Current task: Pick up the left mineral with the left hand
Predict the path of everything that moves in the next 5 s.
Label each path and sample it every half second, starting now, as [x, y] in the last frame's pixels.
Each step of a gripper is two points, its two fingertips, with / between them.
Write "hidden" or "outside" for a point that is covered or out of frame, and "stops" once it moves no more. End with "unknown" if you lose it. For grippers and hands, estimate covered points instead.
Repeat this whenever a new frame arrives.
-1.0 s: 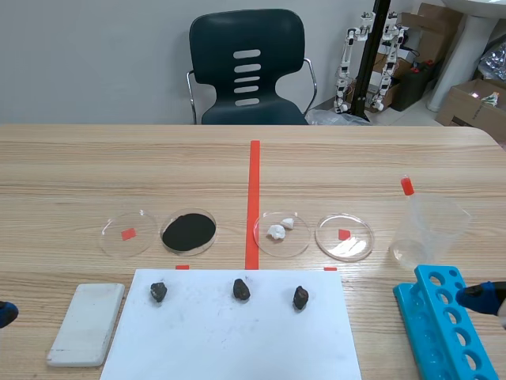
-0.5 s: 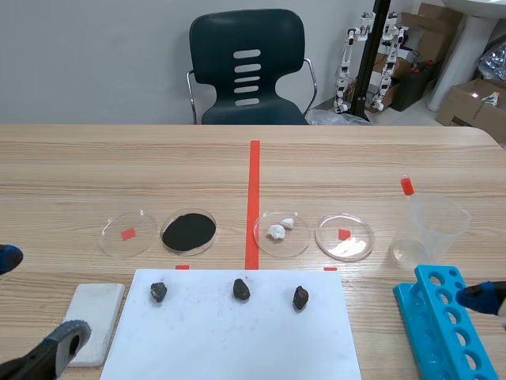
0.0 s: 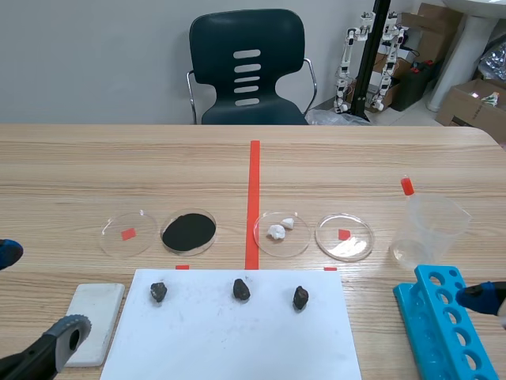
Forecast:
robot's left gripper: [14, 256]/[71, 315] [15, 263]/[71, 322] [28, 272]/[84, 326] [79, 286]/[135, 307] [113, 269]/[173, 277] [125, 281]/[188, 279] [146, 287]/[206, 281] [138, 292]/[198, 286] [151, 289]/[185, 285] [157, 292]/[179, 290] [163, 291]/[173, 290]

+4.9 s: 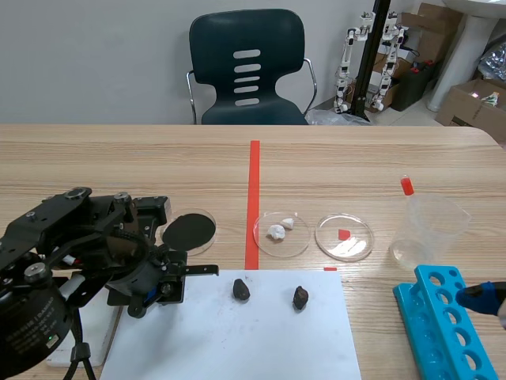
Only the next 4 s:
dark grey mineral rock: [159, 291] hidden hidden [127, 219] [121, 226] stops
robot's left gripper: [163, 291]/[173, 290] [157, 280]/[168, 279] [151, 216]/[163, 218] [124, 219]/[136, 227] [114, 225]/[126, 234] stops

